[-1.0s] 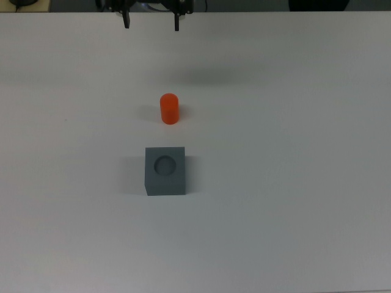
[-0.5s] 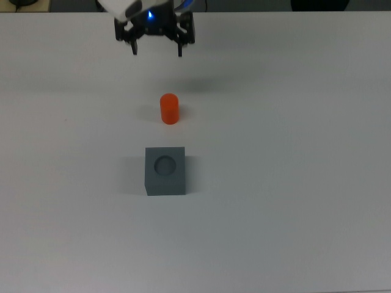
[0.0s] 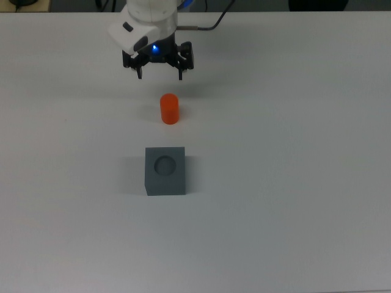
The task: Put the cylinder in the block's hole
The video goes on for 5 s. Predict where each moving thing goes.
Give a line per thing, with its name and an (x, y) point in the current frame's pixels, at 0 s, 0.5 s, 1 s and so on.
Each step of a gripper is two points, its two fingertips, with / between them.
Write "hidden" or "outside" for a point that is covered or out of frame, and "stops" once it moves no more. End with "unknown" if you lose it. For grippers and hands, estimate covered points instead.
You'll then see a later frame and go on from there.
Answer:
orange cylinder: (170, 109) (170, 109) (171, 109) (171, 106) (162, 106) (162, 135) (163, 152) (164, 159) stops
gripper: (143, 76)/(179, 77) (152, 94)/(188, 93) (162, 108)/(188, 107) (163, 105)/(182, 104) (149, 100)/(171, 100) (150, 133)/(172, 134) (151, 146)/(173, 149) (152, 157)/(174, 160) (153, 153)/(174, 155) (149, 150)/(179, 153) (139, 119)/(181, 124)

